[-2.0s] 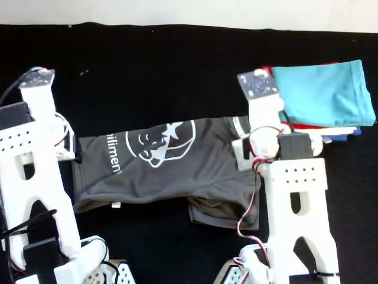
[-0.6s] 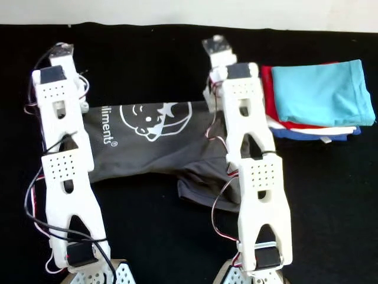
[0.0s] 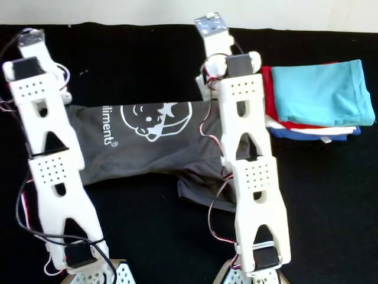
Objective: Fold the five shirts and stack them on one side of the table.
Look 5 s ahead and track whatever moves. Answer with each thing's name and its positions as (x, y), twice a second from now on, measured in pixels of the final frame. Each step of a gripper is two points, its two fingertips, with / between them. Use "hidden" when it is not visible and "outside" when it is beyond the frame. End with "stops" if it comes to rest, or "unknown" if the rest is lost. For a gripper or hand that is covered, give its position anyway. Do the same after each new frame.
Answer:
left gripper: (69, 108)/(61, 108) (76, 140)/(68, 142) (85, 158)/(78, 161) (88, 162)/(84, 164) stops
right gripper: (209, 102)/(222, 99) (202, 127)/(210, 124) (194, 158)/(200, 156) (193, 169)/(197, 167) (193, 165)/(197, 163) (192, 173)/(196, 171) (193, 180)/(197, 178) (197, 175)/(202, 173) (193, 179)/(198, 177) (190, 169)/(194, 166) (212, 136)/(216, 134)

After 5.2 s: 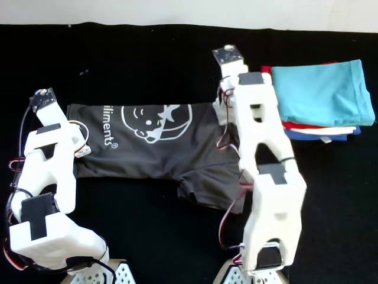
right gripper: (227, 121)/(231, 120) (245, 115)/(249, 115) (239, 103)/(243, 102) (219, 138)/(224, 136) (200, 172)/(204, 170) (184, 193)/(189, 190) (196, 194)/(204, 189) (203, 197)/(215, 189) (198, 201)/(208, 194) (198, 197)/(202, 195) (202, 173)/(206, 170)

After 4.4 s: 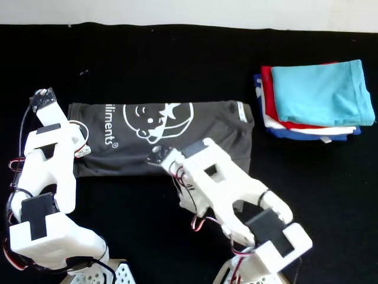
dark gray printed T-shirt: (168, 147) (166, 142) (164, 138) (162, 134) (160, 132) (160, 132) (160, 133) (159, 134) stops
left gripper: (87, 162)/(84, 163) (88, 161)/(84, 163) (88, 161)/(85, 163) (89, 161)/(85, 163) (89, 161)/(85, 163) (89, 161)/(85, 163) (89, 161)/(85, 163) (89, 161)/(85, 163) (89, 161)/(85, 163) (84, 151)/(79, 154) (84, 140)/(72, 145)
right gripper: (197, 202)/(201, 199) (201, 178)/(205, 175) (205, 153)/(209, 150) (209, 128)/(213, 126) (209, 109)/(214, 107) (189, 115)/(199, 111) (162, 141)/(167, 138) (171, 129)/(175, 127) (187, 128)/(191, 127) (189, 114)/(193, 112) (199, 114)/(203, 112)

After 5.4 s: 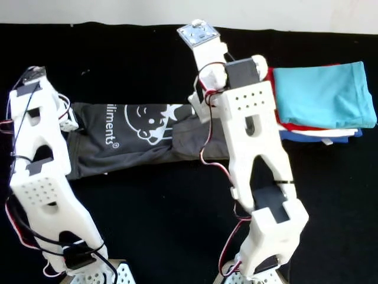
dark gray printed T-shirt: (158, 135) (139, 138) (110, 142) (122, 138) (138, 134) (144, 132) (146, 131) (145, 131) (146, 132) (146, 132) (150, 133)
left gripper: (84, 130)/(66, 137) (61, 131)/(55, 133) (34, 131)/(30, 133) (83, 123)/(79, 123) (136, 116)/(132, 115) (167, 117)/(164, 116) (172, 120)/(168, 119) (159, 124)/(155, 123) (168, 131)/(164, 130) (149, 132)/(146, 130) (167, 136)/(164, 134)
right gripper: (206, 115)/(210, 113) (221, 113)/(226, 111) (232, 142)/(236, 141) (240, 178)/(245, 178) (245, 200)/(250, 200) stops

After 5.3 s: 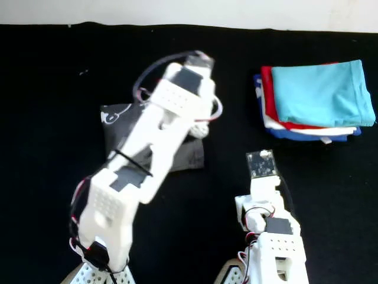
left gripper: (185, 139)/(181, 137) (186, 142)/(182, 140) (194, 150)/(191, 148) (188, 145)/(184, 143) (181, 152)/(177, 150) (124, 121)/(116, 121) (109, 113)/(101, 113) (104, 110)/(98, 111) (100, 107)/(95, 108) (99, 131)/(95, 131) (106, 153)/(101, 155)
right gripper: (246, 201)/(250, 201) (246, 201)/(250, 201) (246, 201)/(250, 201) (246, 201)/(250, 201) (245, 199)/(250, 198) (243, 189)/(247, 188) (226, 175)/(231, 173) (206, 160)/(211, 158) (186, 144)/(191, 142) (181, 113)/(185, 112) (174, 107)/(178, 106)

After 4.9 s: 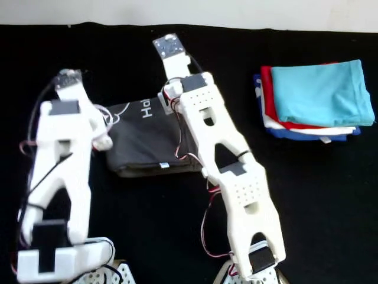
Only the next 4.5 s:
left gripper: (103, 150)/(98, 151) (119, 169)/(114, 170) (118, 167)/(113, 168) (116, 165)/(112, 167) (122, 165)/(118, 167) (123, 170)/(118, 172) (108, 171)/(104, 173) (93, 172)/(89, 175) (87, 172)/(83, 175) (87, 172)/(83, 175)
right gripper: (174, 106)/(178, 104) (174, 114)/(178, 112) (174, 112)/(178, 110) (173, 109)/(177, 108) (173, 109)/(177, 108) (174, 109)/(178, 107) (165, 117)/(173, 115) (157, 124)/(168, 124) (157, 131)/(169, 131) (171, 130)/(176, 129)

